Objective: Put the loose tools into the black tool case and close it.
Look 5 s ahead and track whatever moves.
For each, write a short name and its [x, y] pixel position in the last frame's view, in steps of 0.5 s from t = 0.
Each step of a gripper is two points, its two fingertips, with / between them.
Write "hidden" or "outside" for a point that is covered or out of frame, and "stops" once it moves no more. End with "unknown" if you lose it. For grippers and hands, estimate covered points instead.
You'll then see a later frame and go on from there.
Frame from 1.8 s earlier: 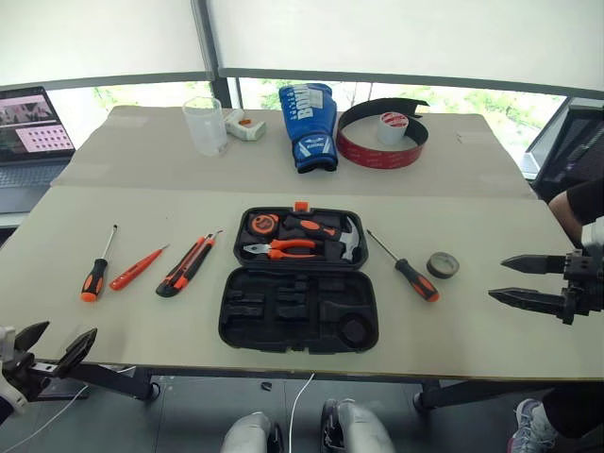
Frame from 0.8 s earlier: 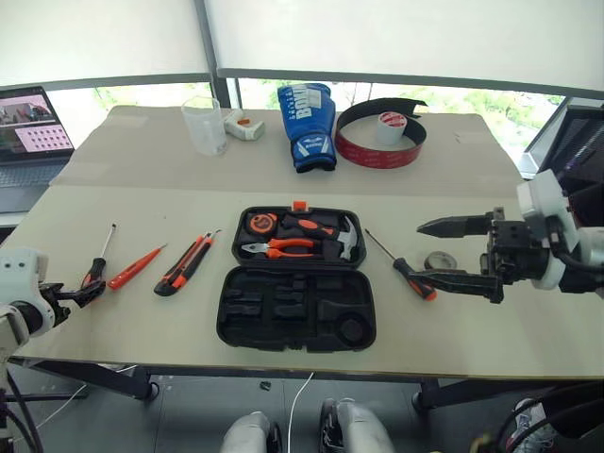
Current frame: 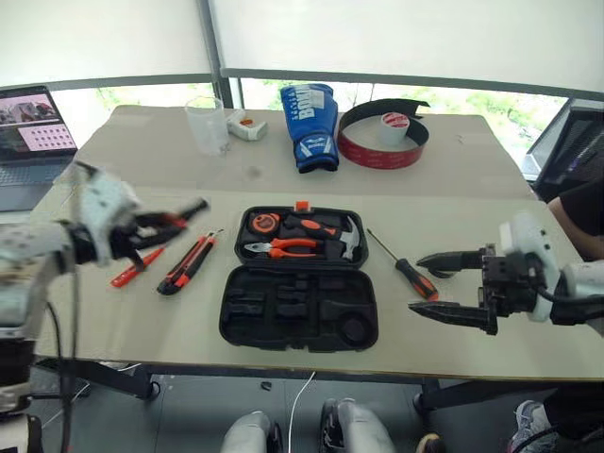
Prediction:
black and orange flathead screwdriver: [204, 202] [250, 246] [280, 273] stops
black and orange Phillips screwdriver: [404, 268] [404, 268] [404, 268] [404, 268] [404, 268] [404, 268] [404, 268] [383, 271] [335, 276] [312, 283] [306, 287]
left gripper: [179, 216]/[185, 226] [227, 251]/[227, 261] [259, 267]/[251, 286] [271, 262]/[262, 284] [282, 266]/[281, 273] [280, 250]/[283, 272] [277, 234]/[284, 271] [268, 236]/[274, 280] [246, 256]/[250, 302] [238, 260]/[245, 305] [241, 254]/[251, 300]
right gripper: [415, 263]/[408, 306] [416, 269]/[404, 312] [416, 270]/[400, 312] [414, 265]/[397, 307] [413, 265]/[395, 303] [421, 275]/[401, 300] [429, 284]/[406, 298] [411, 286]/[400, 295] [368, 280]/[366, 292] [347, 278]/[347, 295] [330, 267]/[330, 293]

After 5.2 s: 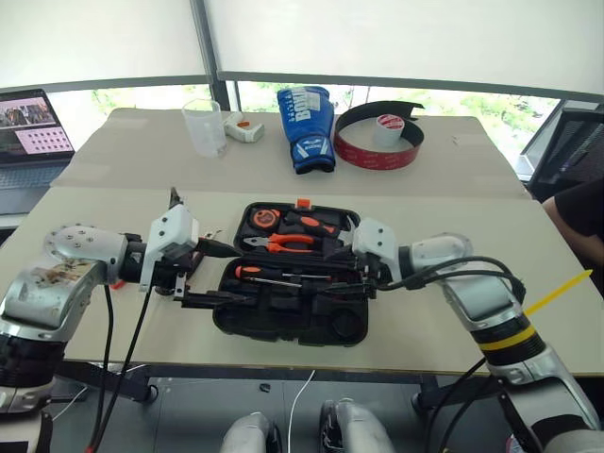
orange voltage tester pen: [136, 268] [136, 268] [136, 268] hidden [136, 268] [136, 268] [136, 267] [195, 232] [266, 281] [270, 286] [269, 289]
left gripper: [243, 253]/[253, 299] [241, 253]/[251, 300] [239, 259]/[246, 303] [200, 261]/[214, 298] [146, 263]/[169, 291] [112, 259]/[138, 282] [128, 263]/[143, 275] [191, 226]/[195, 240] [255, 275]/[253, 286] [258, 268]/[252, 289] [255, 259]/[246, 290]
right gripper: [322, 259]/[321, 291] [307, 281]/[306, 286] [300, 284]/[300, 290] [310, 245]/[308, 253] [329, 244]/[323, 270] [344, 253]/[338, 297] [360, 251]/[351, 299] [382, 288]/[377, 336] [377, 289]/[367, 337] [375, 289]/[363, 334] [372, 290]/[359, 333]

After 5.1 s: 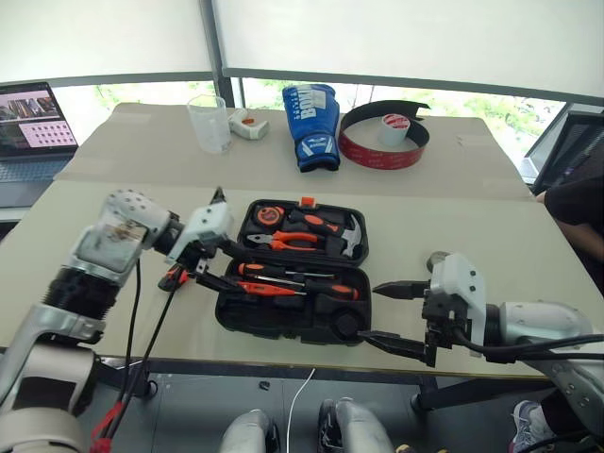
orange and black utility knife: [187, 264] [187, 264] [187, 264] [187, 264] [187, 264] [187, 264] [188, 263] [190, 257] [221, 280] [253, 303] [272, 320]
left gripper: [255, 258]/[245, 291] [275, 268]/[273, 277] [272, 279]/[271, 283] [269, 284]/[267, 289] [227, 280]/[236, 289] [175, 276]/[198, 289] [156, 267]/[183, 283] [174, 261]/[189, 273] [202, 274]/[208, 293] [231, 288]/[228, 314] [257, 301]/[235, 326]
right gripper: [372, 290]/[358, 333] [369, 283]/[355, 326] [369, 281]/[354, 323] [370, 279]/[355, 321] [356, 272]/[344, 314] [339, 265]/[331, 308] [329, 266]/[324, 311] [341, 272]/[333, 318] [349, 275]/[339, 321] [357, 278]/[345, 324] [361, 279]/[348, 324]

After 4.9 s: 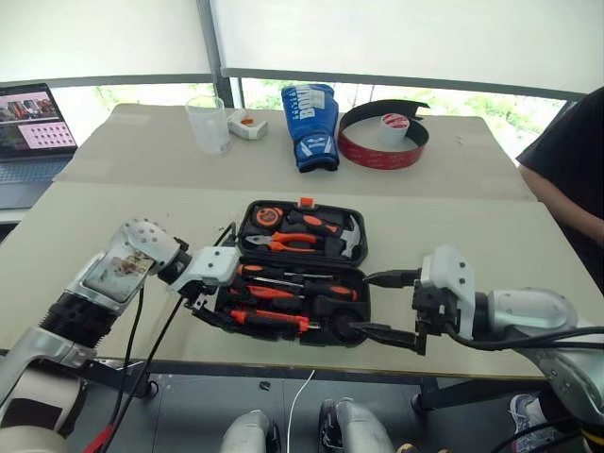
black and orange flathead screwdriver: [284, 273] [284, 273] [284, 273] [284, 273] [284, 273] [284, 273] [284, 273] [284, 273] [284, 273] [284, 273] [295, 278]
orange voltage tester pen: [266, 292] [266, 292] [266, 292] [266, 292] [266, 292] [266, 292] [266, 292] [266, 292] [266, 292] [266, 292] [280, 299]
orange and black utility knife: [271, 320] [275, 320] [279, 320] [280, 320] [277, 319] [277, 319] [277, 319] [277, 319] [277, 319] [277, 319] [292, 324]
small black tape roll: hidden hidden hidden hidden [441, 264] [444, 265] [393, 265] [358, 310] [351, 326] [352, 327] [367, 326]
black tool case: [297, 274] [297, 274] [297, 274] [297, 274] [297, 274] [297, 274] [297, 274] [297, 274] [297, 274] [297, 274] [311, 277]
left gripper: [257, 300]/[233, 327] [259, 304]/[244, 322] [261, 308]/[254, 317] [268, 292]/[267, 307] [283, 247]/[287, 286] [284, 244]/[283, 290] [282, 270]/[279, 320] [282, 278]/[279, 330] [259, 277]/[257, 312] [216, 278]/[216, 283] [233, 290]/[232, 295]
right gripper: [361, 279]/[348, 325] [361, 279]/[347, 323] [361, 278]/[347, 321] [384, 273]/[367, 312] [442, 263]/[416, 290] [440, 266]/[421, 280] [388, 270]/[379, 280] [354, 315]/[347, 328] [362, 307]/[360, 323] [388, 277]/[387, 280] [387, 283]/[386, 286]

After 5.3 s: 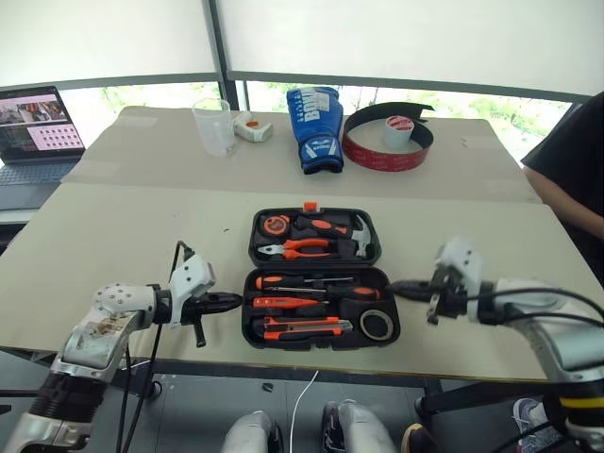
black and orange flathead screwdriver: [302, 281] [301, 286] [300, 293] [297, 298] [296, 297] [294, 297] [293, 298] [293, 298] [295, 273] [296, 262] hidden
black and orange Phillips screwdriver: [328, 292] [327, 298] [326, 306] [324, 312] [323, 312] [320, 312] [319, 313] [318, 313] [320, 285] [321, 273] hidden
orange voltage tester pen: [288, 303] [286, 308] [283, 314] [279, 320] [278, 319] [275, 319] [274, 319] [274, 318] [278, 292] [281, 280] hidden
orange and black utility knife: [302, 327] [299, 334] [296, 342] [292, 349] [291, 349] [287, 348] [285, 347] [284, 347] [289, 318] [292, 304] hidden
small black tape roll: [376, 325] [374, 334] [372, 347] [370, 355] [368, 354] [364, 354] [362, 355] [361, 356] [361, 323] [361, 307] hidden
black tool case: [319, 279] [318, 285] [316, 293] [313, 299] [312, 298] [309, 298] [308, 299] [308, 299] [310, 264] [313, 247] [310, 263]
left gripper: [243, 297]/[242, 302] [231, 289]/[232, 297] [216, 279]/[220, 292] [227, 251]/[244, 264] [250, 246]/[261, 253] [250, 245]/[255, 251] [250, 244]/[254, 250] [250, 244]/[255, 250] [248, 219]/[251, 225] [247, 210]/[249, 216] [216, 228]/[228, 240]
right gripper: [386, 286]/[386, 290] [408, 283]/[406, 288] [418, 294]/[415, 302] [413, 261]/[398, 272] [386, 246]/[376, 252] [380, 249]/[375, 253] [380, 251]/[375, 255] [378, 253]/[375, 259] [378, 226]/[379, 238] [382, 215]/[380, 222] [400, 236]/[387, 256]

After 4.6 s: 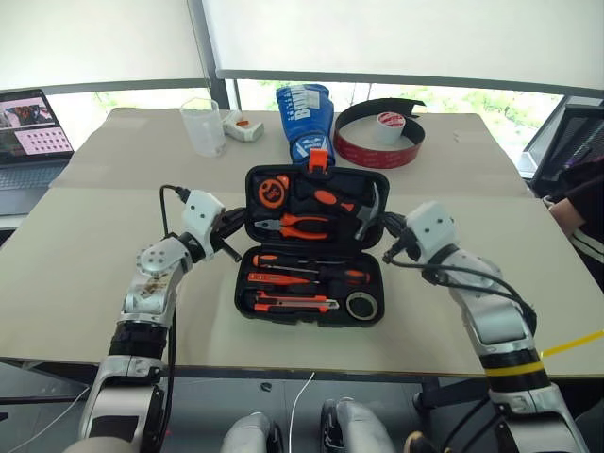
black tool case: [313, 245] [309, 268] [311, 286] [315, 285] [316, 274] [317, 266] [322, 273] [328, 282] stops
left gripper: [246, 210]/[249, 216] [208, 232]/[223, 245] [169, 251]/[190, 272] [243, 234]/[249, 243] [281, 236]/[281, 240] [270, 239]/[270, 245] [276, 250]/[275, 255] [305, 263]/[304, 268] [318, 265]/[316, 270] stops
right gripper: [383, 214]/[379, 220] [404, 242]/[389, 265] [412, 289]/[396, 327] [376, 322]/[370, 336] [378, 305]/[377, 309] [382, 287]/[381, 290] [377, 293]/[376, 297] [384, 304]/[383, 307] [387, 310]/[386, 314] [382, 307]/[382, 311] [371, 312]/[370, 317]

